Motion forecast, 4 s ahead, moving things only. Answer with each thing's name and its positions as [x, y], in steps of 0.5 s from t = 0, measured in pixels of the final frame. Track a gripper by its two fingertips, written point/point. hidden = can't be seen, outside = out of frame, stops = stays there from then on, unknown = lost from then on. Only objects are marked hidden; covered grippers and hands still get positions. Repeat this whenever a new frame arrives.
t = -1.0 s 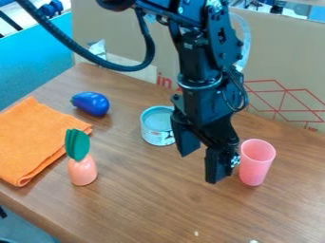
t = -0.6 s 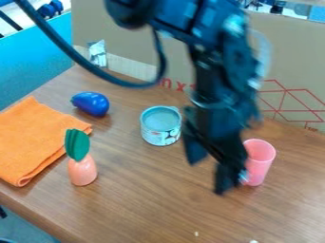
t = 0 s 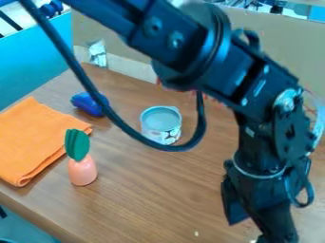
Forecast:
brown and white plush toy: hidden hidden hidden [218, 240] [157, 206] [113, 184] [112, 186] [117, 191] [120, 194]
black robot gripper: [238, 221]/[272, 241] outside outside outside [128, 184]/[146, 201] [114, 179]/[133, 193] [122, 166]/[143, 182] [138, 151]/[161, 172] [148, 142]/[173, 166]

